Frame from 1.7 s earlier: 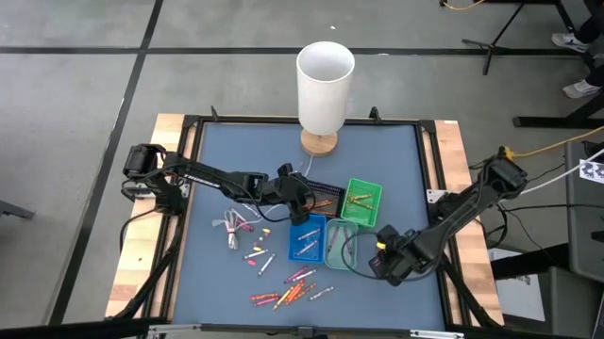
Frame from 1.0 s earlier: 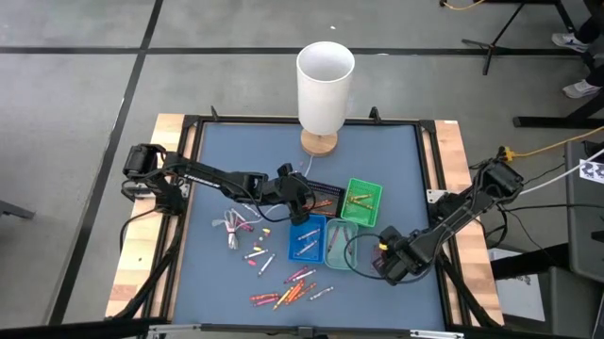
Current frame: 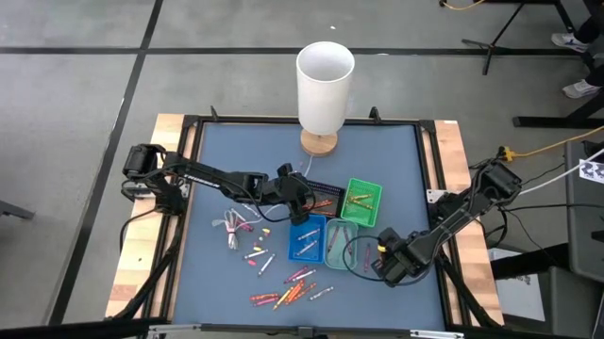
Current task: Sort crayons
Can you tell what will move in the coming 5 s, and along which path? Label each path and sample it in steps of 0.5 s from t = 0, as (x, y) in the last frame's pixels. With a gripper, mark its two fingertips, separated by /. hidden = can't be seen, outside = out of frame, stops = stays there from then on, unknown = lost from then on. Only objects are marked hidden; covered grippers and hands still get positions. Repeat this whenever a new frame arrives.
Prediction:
pink crayon: (379, 256) hidden hidden hidden (346, 243) (343, 244) stops
robot's left gripper: (312, 189)/(314, 195) (312, 189)/(314, 195) (312, 189)/(314, 195) (312, 200)/(313, 206) (290, 247)/(289, 253) (270, 255)/(269, 261) (253, 253)/(254, 259) (253, 251)/(254, 256) stops
robot's right gripper: (391, 256)/(393, 255) (390, 255)/(391, 255) (360, 245)/(360, 245) (348, 232)/(348, 231) (340, 224)/(341, 224) (335, 225)/(339, 222) stops

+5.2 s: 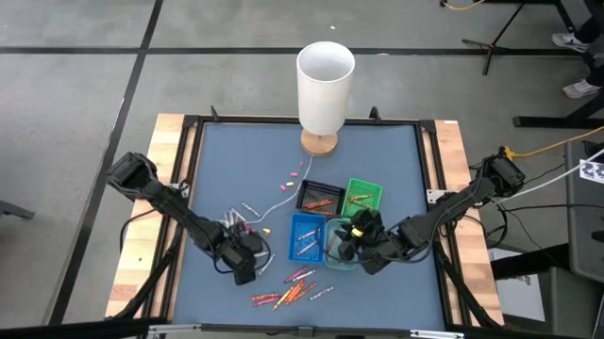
orange crayon: hidden hidden hidden hidden (380, 256) hidden hidden hidden hidden hidden (375, 236)
white crayon: (257, 254) (273, 260) (286, 253) (296, 244) (307, 235) stops
robot's left gripper: (255, 257)/(255, 257) (268, 263)/(268, 263) (300, 250)/(301, 250) (307, 233)/(308, 238) stops
robot's right gripper: (335, 231)/(340, 226) (337, 243)/(341, 237) (344, 258)/(347, 252) (364, 289)/(366, 282) (378, 268)/(382, 262) (373, 261)/(377, 255) (374, 259)/(379, 254) (378, 257)/(384, 252) (377, 259)/(382, 255) (378, 257)/(379, 257) (377, 241)/(378, 240)

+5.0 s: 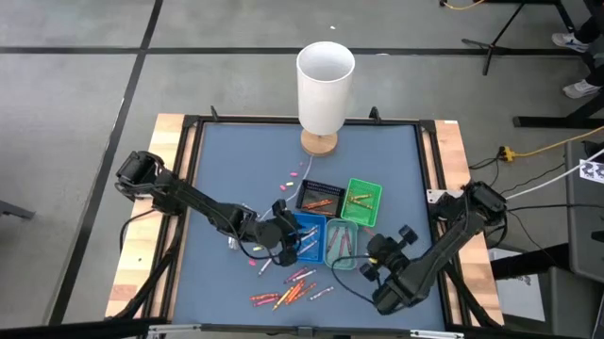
orange crayon: (375, 236) (343, 205) hidden hidden hidden hidden hidden hidden (318, 193) stops
white crayon: (251, 210) hidden hidden hidden (251, 210) (251, 210) (251, 210) (250, 209) (253, 209) (262, 209) (270, 208)
robot's left gripper: (308, 228)/(309, 233) (299, 199)/(300, 205) (268, 185)/(269, 190) (261, 194)/(262, 199) (250, 200)/(251, 205) (251, 205)/(251, 210) (249, 206)/(248, 210) (247, 208)/(247, 209) (249, 207)/(249, 208) (260, 203)/(260, 203) (279, 208)/(279, 208)
robot's right gripper: (375, 238)/(376, 238) (349, 207)/(349, 206) (314, 199)/(314, 198) (321, 194)/(321, 194) (317, 195)/(318, 193) (317, 198)/(319, 189) (316, 201)/(317, 191) (346, 213)/(349, 203) (365, 237)/(371, 227) (371, 263)/(378, 254) (368, 277)/(375, 268)

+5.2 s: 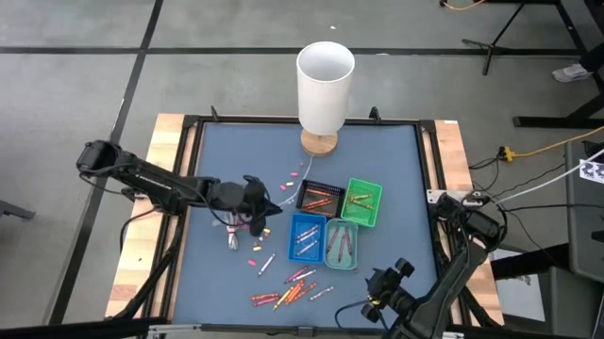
pink crayon: (342, 248) (342, 248) (342, 248) (342, 248) (341, 248) (340, 248) (335, 248) (317, 250) stops
pink crayon: (356, 259) (356, 259) (356, 259) (356, 259) (355, 259) (355, 259) (353, 259) (355, 257) (358, 256) (344, 251) (334, 247)
white crayon: (307, 236) (307, 236) (307, 236) (307, 236) (306, 236) (305, 236) (304, 236) hidden (292, 234) stops
white crayon: (274, 208) (290, 217) (306, 225) (310, 231) (308, 234) (307, 234) (306, 234) hidden hidden (288, 242) (288, 242)
blue basket: (307, 238) (307, 238) (307, 238) (307, 238) (306, 238) (306, 238) (302, 238) (292, 237) stops
pale teal basket: (341, 244) (341, 244) (341, 244) (341, 244) (340, 244) (339, 244) (335, 244) (325, 246) stops
robot's left gripper: (282, 210)/(282, 210) (294, 226)/(294, 226) (307, 230)/(307, 231) (312, 233)/(312, 233) (311, 230)/(312, 235) (311, 230)/(312, 235) (311, 230)/(312, 235) (311, 230)/(312, 235) (311, 230)/(312, 235) (309, 222)/(309, 228) (282, 219)/(282, 225)
robot's right gripper: (366, 278)/(373, 269) (361, 282)/(367, 274) (355, 283)/(361, 274) (349, 282)/(356, 274) (353, 270)/(361, 264) (352, 269)/(359, 264) (355, 266)/(357, 265) (359, 264)/(361, 263) (365, 264)/(366, 263) (349, 258)/(350, 257) (335, 246)/(335, 245)

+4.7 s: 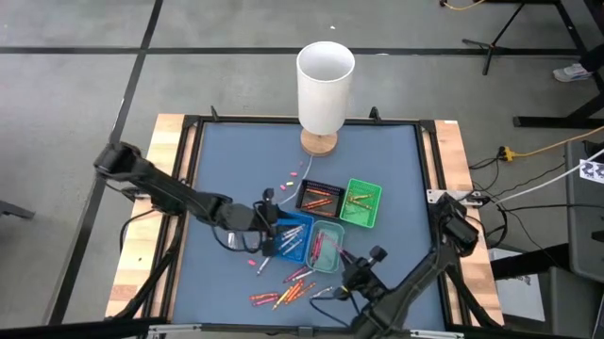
pink crayon: (337, 248) (332, 247) (327, 246) stops
robot's left gripper: (298, 220)/(298, 226) (280, 219)/(280, 225) (280, 219)/(280, 225) (280, 219)/(280, 225) (280, 219)/(280, 225) (274, 214)/(274, 220) (265, 224)/(265, 230) stops
robot's right gripper: (342, 252)/(343, 251) (334, 242)/(335, 241) (331, 246)/(331, 244) (329, 248)/(330, 246) (332, 252)/(333, 250) (332, 255)/(333, 248) (333, 258)/(335, 251) (339, 292)/(340, 283) (331, 310)/(330, 301) (323, 298)/(322, 289) (323, 298)/(323, 290)

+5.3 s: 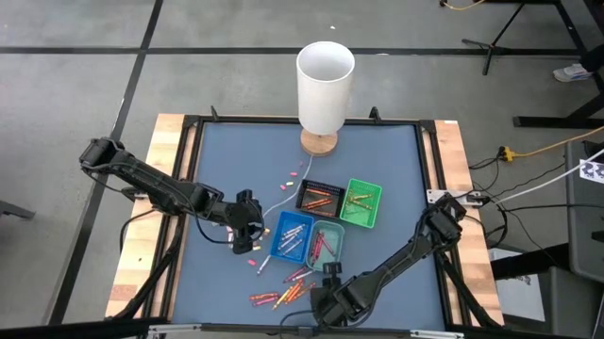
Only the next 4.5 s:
robot's left gripper: (265, 224)/(265, 230) (264, 228)/(263, 234) (260, 238)/(259, 243) (254, 256)/(252, 261) (257, 271)/(255, 277) (257, 295)/(255, 301) (265, 298)/(264, 304) (263, 296)/(262, 302) (260, 293)/(259, 299) (266, 279)/(266, 285)
robot's right gripper: (324, 297)/(324, 289) (326, 299)/(326, 291) (326, 295)/(326, 295) (326, 297)/(326, 296) (304, 265)/(304, 264) (295, 242)/(295, 241) (295, 243)/(295, 238) stops

